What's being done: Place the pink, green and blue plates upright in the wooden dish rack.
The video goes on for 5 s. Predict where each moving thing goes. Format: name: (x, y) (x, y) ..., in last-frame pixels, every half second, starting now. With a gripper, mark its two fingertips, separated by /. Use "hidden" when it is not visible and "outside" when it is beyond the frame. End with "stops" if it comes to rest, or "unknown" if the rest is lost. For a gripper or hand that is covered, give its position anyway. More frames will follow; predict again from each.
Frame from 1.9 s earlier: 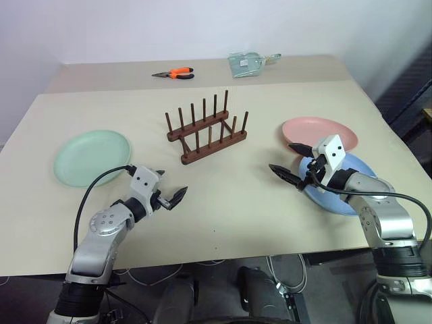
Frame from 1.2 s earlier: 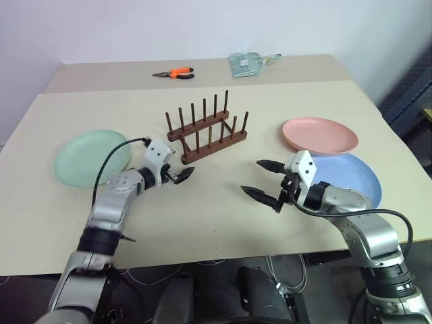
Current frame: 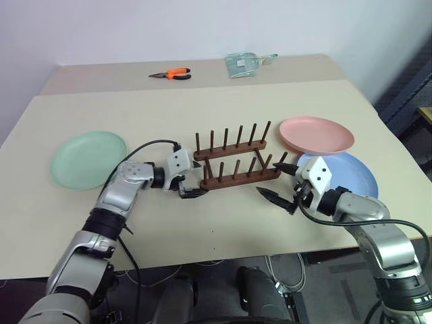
wooden dish rack: (237, 158) (237, 150) (238, 142) stops
pink plate: (319, 135) (319, 135) (319, 135) (319, 135) (323, 132) (329, 30) (288, 82) (284, 97) (279, 112) (277, 118) (277, 118)
green plate: (92, 159) (92, 159) (92, 159) (92, 159) (92, 159) (92, 159) (92, 159) (95, 158) (97, 156) (122, 141) (182, 103)
left gripper: (209, 191)/(202, 165) (212, 182)/(204, 166) (216, 173)/(207, 167) (222, 184)/(215, 177) (227, 196)/(223, 188) (222, 192)/(218, 185) (219, 193)/(215, 186) (161, 182)/(154, 180) (104, 172)/(93, 174) (103, 152)/(95, 154) (149, 102)/(143, 104)
right gripper: (256, 187)/(273, 164) (259, 177)/(271, 163) (263, 167)/(270, 162) (293, 163)/(301, 154) (326, 153)/(331, 145) (323, 47)/(328, 46) (286, 94)/(290, 93) (258, 119)/(267, 103) (230, 144)/(243, 113) (218, 147)/(230, 123) (213, 121)/(221, 130)

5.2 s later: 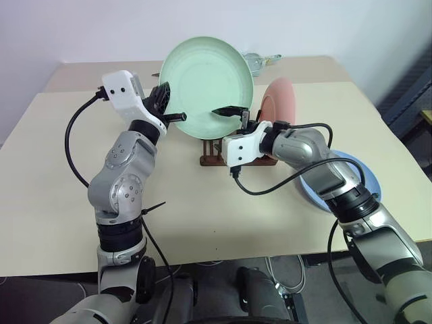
green plate: (206, 88) (215, 62) (243, 45) (248, 95) (245, 118) stops
blue plate: (340, 182) (340, 182) (340, 182) (340, 182) (340, 182) (340, 182) (351, 145) (345, 13) (201, 54) (215, 89) (212, 105)
left gripper: (167, 82)/(163, 84) (156, 90)/(139, 91) (171, 135)/(144, 126) (220, 186)/(202, 167) (225, 190)/(207, 169) (232, 192)/(215, 170) (232, 191)/(215, 169) (227, 190)/(211, 170) (220, 191)/(203, 171) stops
right gripper: (211, 111)/(217, 132) (220, 103)/(224, 104) (236, 79)/(242, 77) (243, 95)/(253, 92) (267, 122)/(283, 111) (320, 173)/(331, 156) (314, 161)/(321, 156) (315, 28)/(326, 26) (191, 37)/(197, 37) (202, 67)/(207, 66) (200, 67)/(213, 63)

